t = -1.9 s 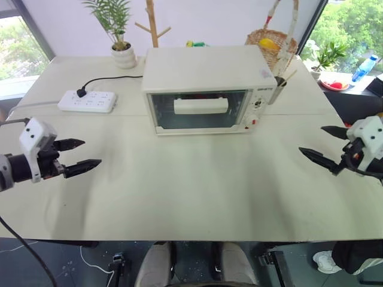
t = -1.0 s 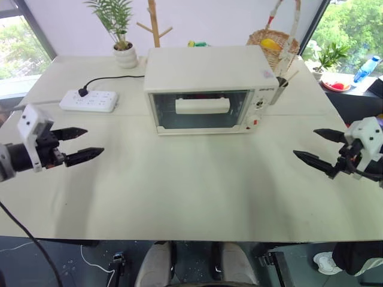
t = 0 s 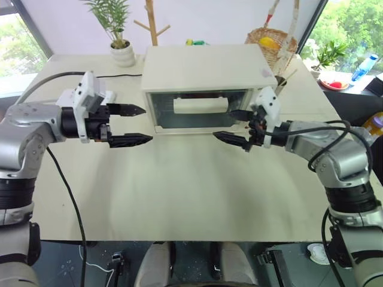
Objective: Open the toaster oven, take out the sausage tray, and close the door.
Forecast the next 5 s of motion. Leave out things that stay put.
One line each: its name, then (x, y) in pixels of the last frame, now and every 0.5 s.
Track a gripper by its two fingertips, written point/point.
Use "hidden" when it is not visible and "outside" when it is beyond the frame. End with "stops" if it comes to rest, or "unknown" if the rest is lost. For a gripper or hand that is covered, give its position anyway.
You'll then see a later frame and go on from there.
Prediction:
glass toaster oven door: (198, 112) (196, 113) (194, 120) (192, 126) (191, 132) (192, 141) (193, 150) (192, 155) stops
white toaster oven: (207, 88) (204, 87) (202, 87) stops
left gripper: (146, 111)/(153, 138) (143, 109)/(151, 135) (146, 101)/(154, 123) (158, 107)/(160, 119) (169, 114)/(166, 118) (171, 130)/(168, 133) (172, 145)/(170, 148) (160, 143)/(158, 145) (133, 129)/(131, 131) (130, 119)/(141, 131) (131, 123)/(144, 141)
right gripper: (228, 113)/(212, 133) (215, 109)/(203, 131) (213, 122)/(201, 145) (211, 132)/(199, 155) (211, 141)/(199, 163) (220, 135)/(206, 159) (229, 129)/(214, 156) (223, 121)/(209, 148) (199, 104)/(195, 122) (190, 102)/(189, 117) (182, 98)/(182, 113)

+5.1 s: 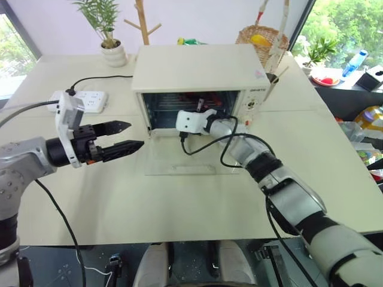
ridged metal tray: (189, 99) (187, 99) (184, 99) (184, 98) (184, 100) (187, 103) (186, 105) (186, 111) (190, 116) (193, 127) (197, 147)
red sausage: (197, 99) (195, 99) (191, 99) (191, 99) (191, 100) (192, 102) (191, 105) (191, 113) (196, 118) (200, 130) (203, 148)
red sausage: (215, 97) (213, 97) (209, 97) (209, 96) (208, 97) (209, 100) (209, 103) (210, 108) (213, 112) (218, 123) (218, 139)
left gripper: (132, 124)/(144, 143) (134, 126)/(148, 145) (135, 126)/(148, 144) (135, 124)/(148, 142) (141, 122)/(154, 141) (145, 112)/(157, 129) (148, 100)/(160, 118) (151, 100)/(162, 117) (153, 101)/(164, 119) (156, 102)/(165, 120) (156, 103)/(165, 121)
right gripper: (181, 97)/(181, 112) (176, 95)/(177, 108) (174, 97)/(175, 106) (174, 101)/(175, 104) (175, 104)/(176, 107) (176, 107)/(177, 110) (175, 112)/(177, 115) (174, 121)/(175, 124) (178, 127)/(179, 130) (183, 139)/(184, 143) (187, 159)/(189, 163)

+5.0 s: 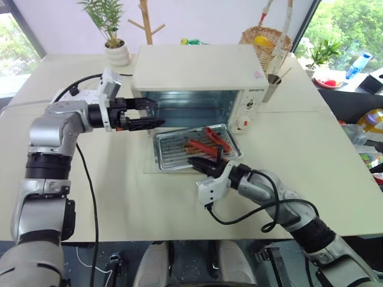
ridged metal tray: (197, 147) (190, 150) (188, 155) (186, 158) (184, 160) (183, 155) (186, 153) (179, 159) (139, 164) (98, 169) (70, 172)
red sausage: (203, 148) (201, 149) (200, 153) (199, 153) (197, 154) (197, 151) (200, 153) (194, 159) (157, 162) (120, 164) (93, 165)
red sausage: (218, 139) (211, 139) (209, 142) (207, 142) (206, 141) (206, 139) (211, 142) (206, 149) (167, 149) (128, 149) (101, 149)
left gripper: (156, 103)/(165, 121) (156, 103)/(165, 121) (155, 115)/(160, 131) (155, 130)/(155, 144) (155, 145)/(149, 157) (164, 143)/(160, 150) (165, 148)/(163, 151) (160, 154)/(158, 158) (120, 163)/(118, 167) (80, 173)/(79, 177) (52, 179)/(52, 183)
right gripper: (187, 159)/(189, 163) (184, 163)/(186, 166) (184, 168)/(185, 171) (183, 170)/(185, 173) (182, 172)/(184, 175) (181, 168)/(183, 171) (184, 166)/(187, 174) (190, 161)/(196, 184) (213, 160)/(217, 175) (236, 158)/(239, 166) (241, 160)/(242, 162)

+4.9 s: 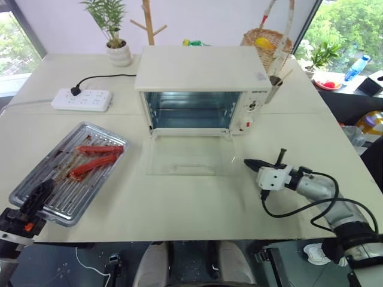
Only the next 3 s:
glass toaster oven door: (191, 154) (189, 152) (192, 112) (197, 111) stops
ridged metal tray: (71, 173) (69, 170) (84, 167) (153, 177) (180, 175) (187, 177) (191, 177)
red sausage: (94, 166) (92, 163) (104, 161) (169, 182) (194, 194) (198, 195) (202, 195)
red sausage: (101, 149) (98, 147) (114, 147) (188, 172) (214, 187) (217, 190) (220, 191)
left gripper: (53, 179)/(52, 184) (50, 176)/(50, 181) (66, 171)/(65, 176) (133, 167)/(131, 171) (162, 161)/(159, 164) (171, 159)/(168, 163) (178, 155)/(170, 163)
right gripper: (244, 160)/(245, 163) (229, 157)/(231, 160) (229, 91)/(228, 94) (247, 146)/(245, 150) (267, 171)/(261, 187) (273, 167)/(263, 195) (276, 166)/(264, 200)

